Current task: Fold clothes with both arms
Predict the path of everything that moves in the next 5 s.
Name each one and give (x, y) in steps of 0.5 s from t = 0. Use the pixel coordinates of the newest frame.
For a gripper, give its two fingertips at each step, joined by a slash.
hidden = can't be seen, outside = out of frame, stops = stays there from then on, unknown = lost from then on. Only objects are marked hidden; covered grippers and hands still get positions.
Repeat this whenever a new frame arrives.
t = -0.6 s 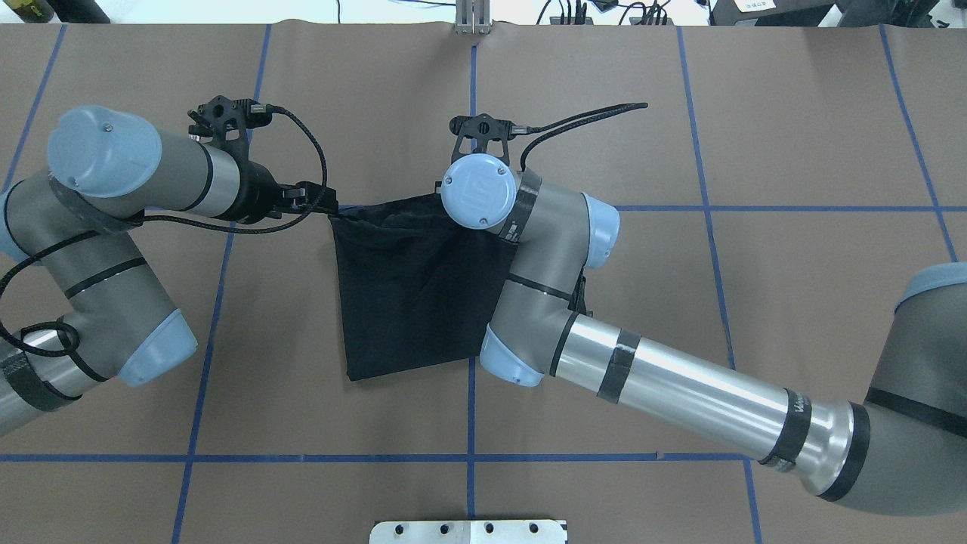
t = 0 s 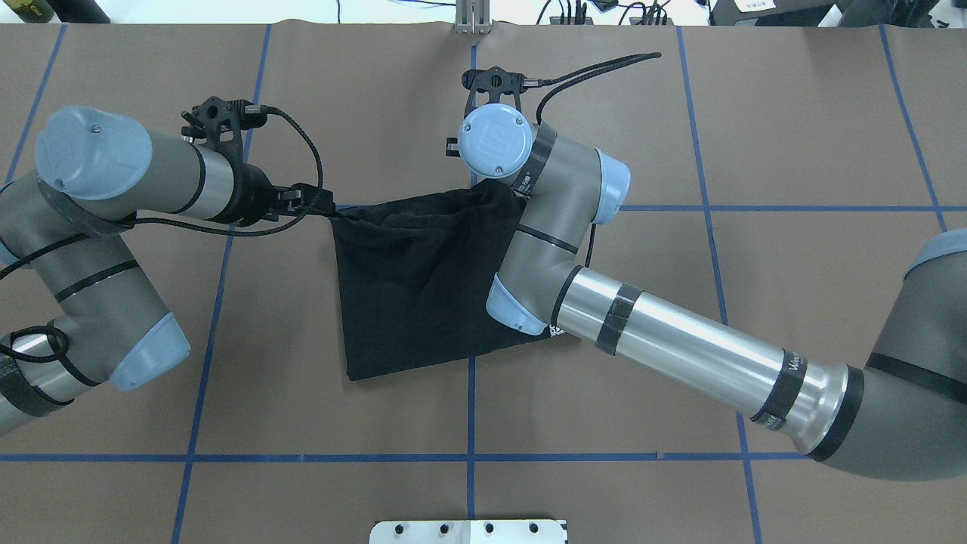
robot's left gripper: (282, 213)/(334, 210) (281, 214)/(334, 211) (280, 212)/(332, 209) (231, 202)/(285, 202) (107, 172)/(164, 189) outside outside outside outside outside outside
robot's right gripper: (487, 154)/(487, 154) (484, 145)/(499, 146) (484, 139)/(534, 142) (577, 147)/(633, 142) (720, 160)/(776, 149) (852, 186)/(906, 168) outside outside outside stops

